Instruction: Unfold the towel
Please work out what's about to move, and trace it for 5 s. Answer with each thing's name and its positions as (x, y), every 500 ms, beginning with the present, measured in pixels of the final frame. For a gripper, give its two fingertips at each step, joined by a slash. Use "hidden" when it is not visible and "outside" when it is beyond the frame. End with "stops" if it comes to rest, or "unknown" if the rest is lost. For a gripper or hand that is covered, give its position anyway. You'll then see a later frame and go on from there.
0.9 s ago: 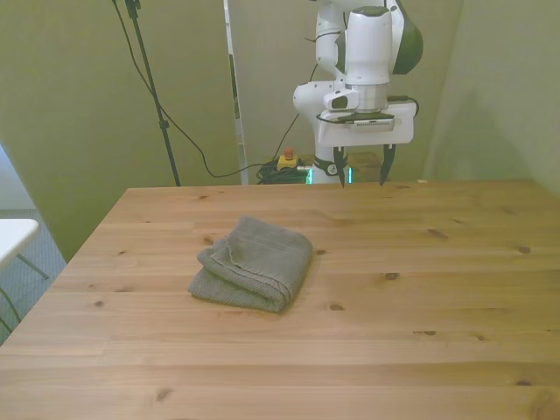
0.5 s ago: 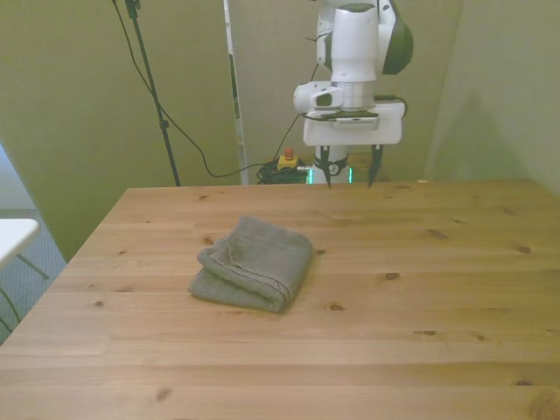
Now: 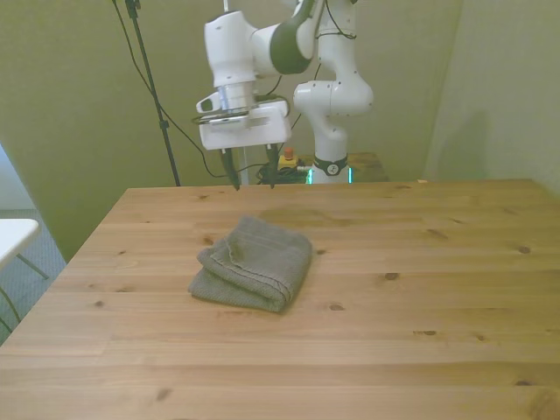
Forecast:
grey towel: (255, 266) (255, 266) (255, 266) (255, 266) (255, 266) (255, 266) (255, 266) (256, 267) (262, 267) (276, 268) (291, 269)
gripper: (241, 185)/(273, 184) (215, 223)/(242, 217) (231, 234)/(260, 225) (239, 232)/(268, 222) (233, 231)/(261, 222) (235, 231)/(261, 222) (243, 229)/(255, 225) (248, 227)/(249, 227) (270, 214)/(270, 214) (339, 214)/(339, 214) (378, 216)/(378, 216)

